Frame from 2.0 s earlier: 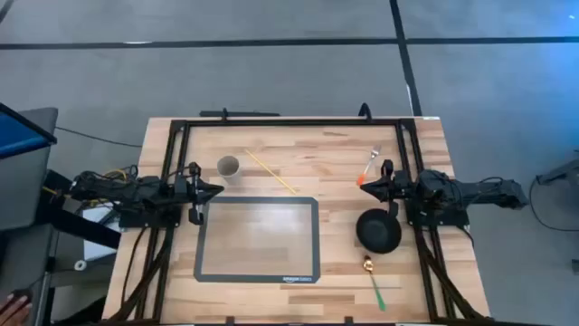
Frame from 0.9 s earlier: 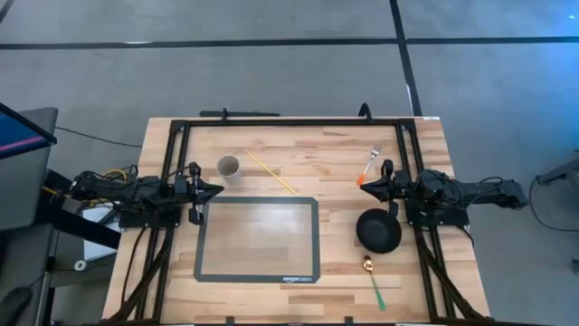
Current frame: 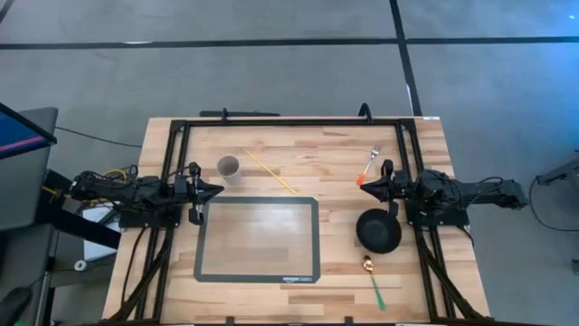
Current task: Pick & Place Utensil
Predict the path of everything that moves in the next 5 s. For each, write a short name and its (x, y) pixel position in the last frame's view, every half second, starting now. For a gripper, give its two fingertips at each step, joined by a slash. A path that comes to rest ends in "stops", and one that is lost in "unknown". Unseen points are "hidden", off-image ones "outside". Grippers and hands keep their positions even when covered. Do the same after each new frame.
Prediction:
robot's left gripper: (224, 188)/(224, 189) (224, 188)/(224, 189) (224, 188)/(224, 189) (224, 188)/(224, 189) (224, 188)/(224, 189) (224, 188)/(224, 189) (224, 188)/(224, 189) (224, 188)/(224, 189) (223, 187)/(223, 188) (223, 186)/(223, 187) (215, 175)/(215, 176)
robot's right gripper: (360, 187)/(360, 186) (360, 187)/(360, 186) (360, 187)/(360, 186) (360, 187)/(360, 186) (360, 187)/(360, 186) (360, 187)/(360, 186) (360, 187)/(360, 186) (360, 187)/(360, 186) (364, 183)/(364, 182) (373, 166)/(373, 165) (380, 170)/(379, 161)

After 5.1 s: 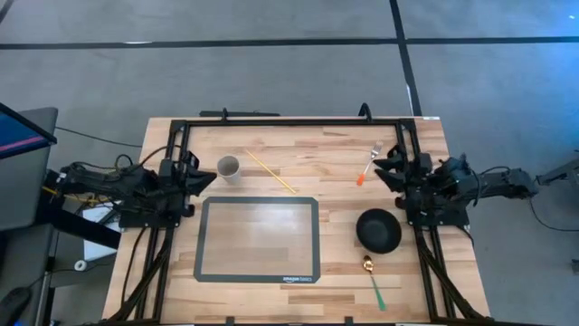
black bowl: (378, 231) (378, 231) (378, 231) (377, 229) (359, 221) (289, 223) (264, 243) (258, 247) stops
robot's left gripper: (219, 175)/(219, 176) (239, 176)/(240, 185) (239, 174)/(240, 184) (239, 174)/(240, 184) (239, 174)/(240, 184) (239, 174)/(240, 184) (241, 184)/(241, 194) (243, 189)/(242, 199) stops
robot's right gripper: (375, 171)/(373, 163) (347, 219)/(346, 209) (351, 236)/(354, 229) (353, 238)/(358, 232) (355, 238)/(356, 237) (288, 250)/(288, 250) (268, 268)/(268, 268) (266, 270)/(265, 270) (267, 271)/(266, 269) (264, 277)/(260, 268) (259, 277)/(256, 269)

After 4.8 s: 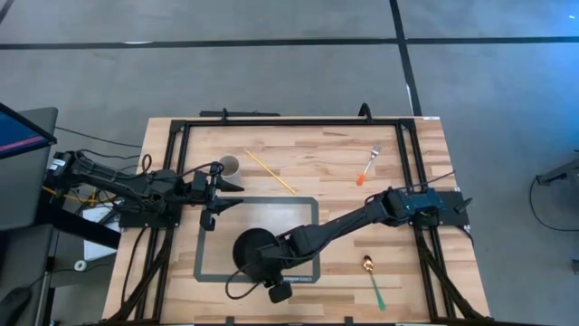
fork with orange handle: (369, 165) (369, 165) (369, 165) (369, 165) (369, 165) (369, 165) (369, 165) (369, 164) (370, 162) (366, 164) (346, 180)
robot's right gripper: (257, 280)/(253, 271) (270, 259)/(268, 251) (291, 234)/(291, 226) (322, 199)/(324, 192) (359, 174)/(365, 172) (374, 168)/(380, 170) (367, 163)/(373, 165) (366, 163)/(371, 165) (365, 163)/(370, 165) (364, 166)/(364, 166) (345, 177)/(345, 177)

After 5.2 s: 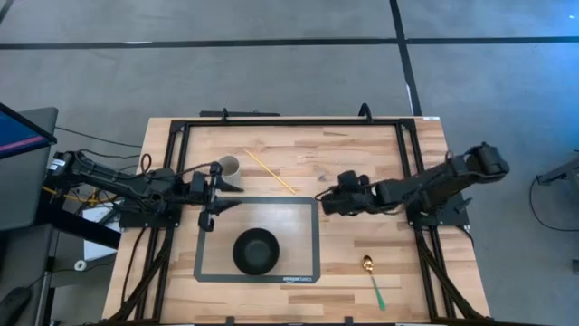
fork with orange handle: (338, 187) (293, 227) (291, 252) (285, 250) (279, 249) (271, 245) (268, 251) stops
robot's left gripper: (244, 194)/(242, 204) (241, 246)/(240, 247) (240, 253)/(240, 253) stops
robot's right gripper: (330, 189)/(330, 188) (296, 230)/(296, 230) (284, 255)/(284, 255) (281, 258)/(281, 258) (278, 253)/(278, 252) (270, 250)/(270, 250) (267, 253)/(268, 250) (266, 252)/(266, 249) (275, 247)/(276, 243) (332, 265)/(334, 261) (356, 287)/(358, 283)

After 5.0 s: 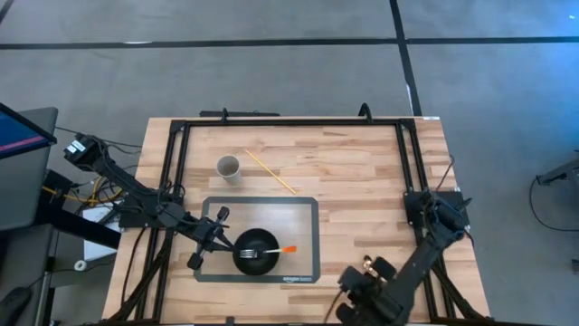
fork with orange handle: (268, 251) (268, 251) (268, 251) (268, 251) (268, 251) (268, 251) (275, 251) (285, 252) (293, 251) (300, 250) (307, 249)
gold spoon with green handle: (374, 283) (374, 283) (374, 283) (373, 283) (371, 283) (368, 280) (344, 272) (316, 263) (299, 258) hidden hidden
robot's right gripper: (356, 287)/(358, 283) (377, 295)/(381, 293) (373, 286)/(376, 283) (370, 283)/(373, 281) (366, 279)/(369, 277) (358, 269)/(359, 268) (348, 262)/(349, 262) (312, 254)/(313, 254) (279, 254)/(279, 254) (270, 254)/(270, 254) (276, 251)/(276, 251)

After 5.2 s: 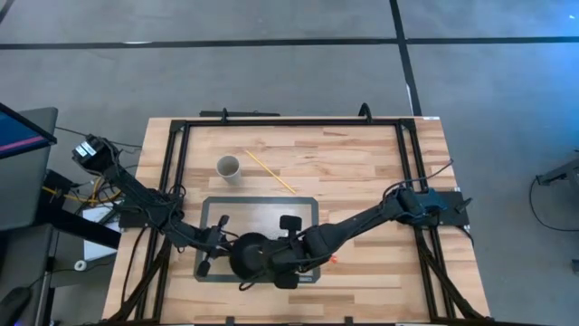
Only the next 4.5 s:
robot's right gripper: (277, 251)/(277, 251) (268, 254)/(268, 254) (269, 251)/(269, 251) (266, 255)/(266, 254) (262, 259)/(262, 256) (258, 257)/(258, 252) (285, 244)/(286, 238) (321, 267)/(322, 264) (324, 261)/(324, 261) (307, 256)/(307, 256)

